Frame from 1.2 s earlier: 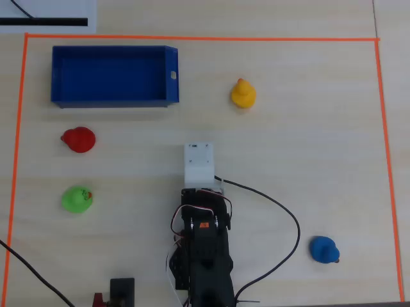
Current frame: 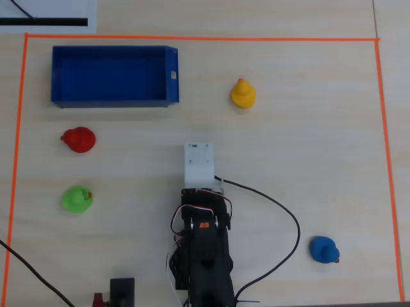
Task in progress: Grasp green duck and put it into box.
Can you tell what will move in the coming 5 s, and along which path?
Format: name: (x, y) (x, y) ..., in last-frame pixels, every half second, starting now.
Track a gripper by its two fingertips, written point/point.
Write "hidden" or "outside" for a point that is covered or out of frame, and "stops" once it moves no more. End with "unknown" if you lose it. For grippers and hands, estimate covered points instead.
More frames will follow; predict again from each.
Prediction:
green rubber duck: (77, 200) (77, 200) (77, 200) (77, 200) (77, 200) (77, 200) hidden (77, 200) (79, 192) (90, 153) (103, 110)
gripper: (201, 192)/(199, 192) (201, 192)/(199, 192) (201, 192)/(199, 192) (201, 192)/(201, 192) (197, 164)/(176, 164) (103, 180)/(75, 186) (86, 186)/(60, 193) (96, 190)/(72, 196) (98, 194)/(74, 199) (96, 195)/(91, 195) (124, 99)/(119, 97)

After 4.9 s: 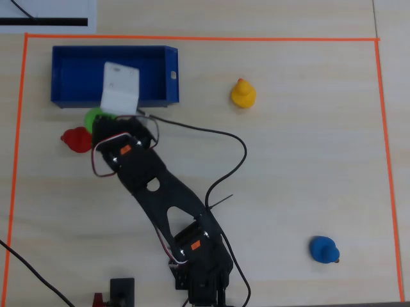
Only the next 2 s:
green rubber duck: (99, 122) (122, 65) (120, 69) stops
gripper: (112, 125)/(107, 124) (133, 70)/(129, 68) (136, 89)/(120, 83) (151, 110)/(151, 110) (182, 158)/(182, 158)

